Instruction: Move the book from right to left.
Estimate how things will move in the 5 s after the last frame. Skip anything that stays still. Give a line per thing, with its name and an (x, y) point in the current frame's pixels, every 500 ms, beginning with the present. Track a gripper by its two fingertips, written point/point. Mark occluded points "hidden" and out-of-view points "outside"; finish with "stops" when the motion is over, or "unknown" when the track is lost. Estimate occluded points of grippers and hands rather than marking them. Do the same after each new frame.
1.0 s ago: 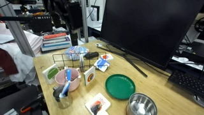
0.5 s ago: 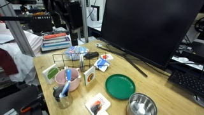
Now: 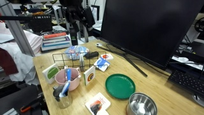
small white book with rainbow circle: (90, 75) (90, 75) (90, 75) (90, 75) (90, 75) (90, 75) (90, 76) (92, 73) (95, 64) (92, 42) (89, 36)
gripper: (91, 35)/(78, 32) (88, 55)/(77, 52) (88, 60)/(77, 56) (89, 62)/(78, 59) (93, 71)/(83, 67) (97, 75)/(86, 71) (94, 78)/(88, 75) (94, 76)/(92, 75) (98, 65)/(97, 64) (95, 43)/(94, 42) (90, 35)/(89, 35)

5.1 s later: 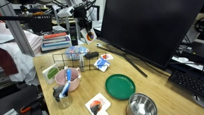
small white book with rainbow circle: (89, 35) (89, 35) (87, 39) (90, 40) (91, 45) (92, 48) (94, 52) (93, 54) (92, 55) stops
gripper: (90, 35)/(89, 35) (90, 35)/(89, 35) (89, 39)/(88, 39) (91, 41)/(91, 41) (92, 46)/(92, 46) (92, 49)/(92, 49) (95, 52)/(94, 52) (94, 55)/(93, 54) (93, 56)/(92, 55) (94, 56)/(92, 53) (95, 53)/(92, 49)

